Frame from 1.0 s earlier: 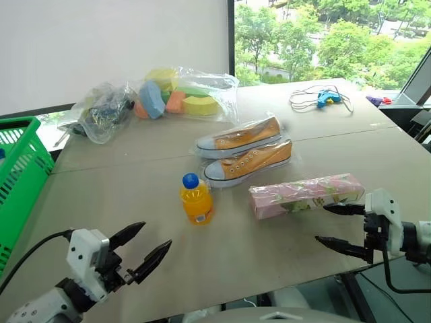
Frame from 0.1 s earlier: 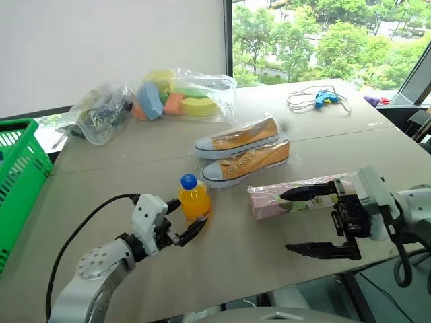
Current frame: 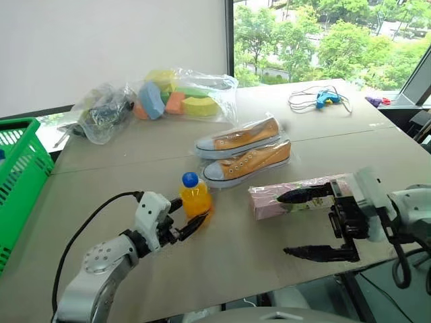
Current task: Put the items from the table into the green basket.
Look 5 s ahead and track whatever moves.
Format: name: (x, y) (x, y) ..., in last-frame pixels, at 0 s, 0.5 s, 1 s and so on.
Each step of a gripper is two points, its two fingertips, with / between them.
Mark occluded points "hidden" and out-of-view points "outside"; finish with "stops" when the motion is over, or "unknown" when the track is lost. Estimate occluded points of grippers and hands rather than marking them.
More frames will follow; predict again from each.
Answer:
orange juice bottle with blue cap: (196, 199) (173, 188) hidden hidden hidden hidden hidden hidden hidden hidden hidden
long pink box: (304, 196) (303, 196) (307, 200) (314, 205) (321, 206) (298, 196) (288, 189) (289, 188) (296, 182) (308, 187) (279, 176)
left gripper: (188, 198)/(208, 213) (166, 192)/(188, 201) outside outside (71, 101)/(106, 114) (237, 150)/(256, 172) (274, 175)/(286, 197) (258, 169)/(265, 180) (176, 110)/(184, 113) (263, 162)/(282, 183) (271, 172)/(279, 194)
right gripper: (277, 199)/(283, 250) (266, 178)/(266, 221) (162, 85)/(145, 127) (150, 108)/(134, 147) (209, 107)/(199, 142) (301, 156)/(290, 187) (326, 176)/(315, 208) (308, 173)/(298, 206) (232, 142)/(226, 180) (294, 172)/(290, 207) (317, 177)/(306, 212)

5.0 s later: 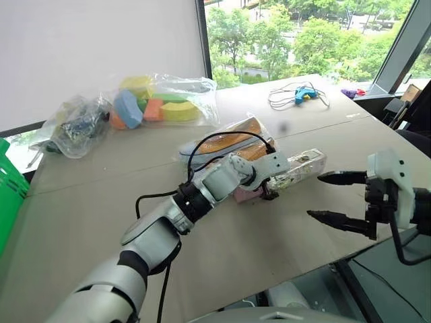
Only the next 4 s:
long pink box: (279, 176) (273, 168) (252, 129) (131, 103) (36, 110) (11, 100) (5, 98) (8, 126) (11, 153)
left gripper: (271, 172)/(279, 194) (264, 167)/(270, 183) (240, 135)/(249, 143) (129, 119)/(139, 122) (34, 122)/(46, 124) (9, 120)/(22, 122) outside outside (168, 151)/(195, 164)
right gripper: (317, 177)/(306, 212) (305, 172)/(296, 207) (273, 153)/(267, 192) (205, 127)/(200, 163) (189, 97)/(178, 133) (190, 74)/(176, 112) (206, 80)/(193, 116) (241, 101)/(229, 133) (276, 122)/(264, 150)

